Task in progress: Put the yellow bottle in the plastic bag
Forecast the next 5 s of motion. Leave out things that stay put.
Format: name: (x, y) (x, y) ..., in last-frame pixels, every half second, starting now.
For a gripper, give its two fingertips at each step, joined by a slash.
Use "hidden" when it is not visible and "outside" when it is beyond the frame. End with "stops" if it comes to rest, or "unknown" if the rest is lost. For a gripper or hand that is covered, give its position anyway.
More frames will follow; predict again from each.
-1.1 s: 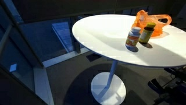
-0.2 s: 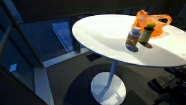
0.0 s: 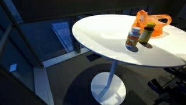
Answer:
dark bottle with yellow cap and label: (147, 33) (147, 33) (147, 33) (147, 33) (147, 33) (147, 33) (147, 33) (147, 33) (147, 32) (147, 23) (150, 8)
black robot gripper: outside outside outside outside (155, 12)/(161, 12) (152, 22)/(157, 21) (151, 27)/(155, 24) (150, 28)/(154, 25) (149, 27)/(152, 24) (150, 17)/(153, 15) (154, 2)/(157, 1)

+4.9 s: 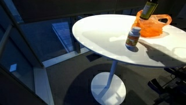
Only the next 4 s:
dark bottle with yellow cap and label: (149, 8) (152, 9) (155, 11) (158, 12) (160, 18) (158, 21) (157, 23) (154, 25) (153, 25)
black robot gripper: (153, 2)/(156, 1) (155, 3)/(158, 2) (157, 5)/(161, 3) (159, 6)/(163, 5) (161, 13)/(165, 12) (160, 16)/(163, 15) (158, 19)/(162, 17) (162, 12)/(167, 11) (171, 7)/(177, 8)

